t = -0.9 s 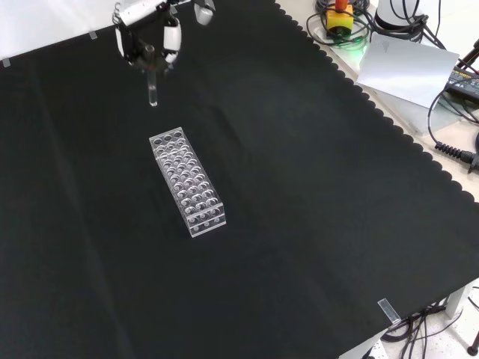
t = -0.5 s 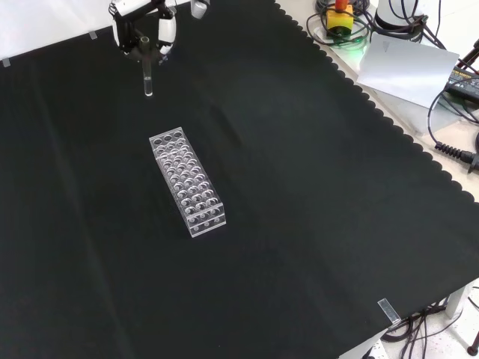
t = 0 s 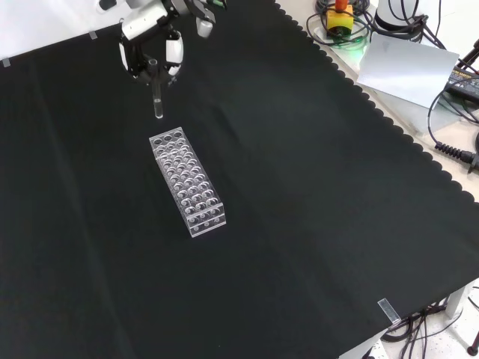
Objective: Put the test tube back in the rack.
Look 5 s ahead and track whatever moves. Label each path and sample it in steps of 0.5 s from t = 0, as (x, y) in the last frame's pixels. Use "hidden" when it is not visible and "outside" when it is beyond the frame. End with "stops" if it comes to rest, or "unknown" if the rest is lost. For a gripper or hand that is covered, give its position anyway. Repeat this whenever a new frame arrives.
clear test tube: (156, 89) (159, 100) (163, 111) (167, 122) (166, 124) (166, 127) (167, 136) (171, 142) stops
robot's hand: (164, 74) (171, 92) (177, 105) (175, 110) (174, 112) (174, 115) (173, 124) (178, 130) (180, 131) (174, 132) (167, 117)

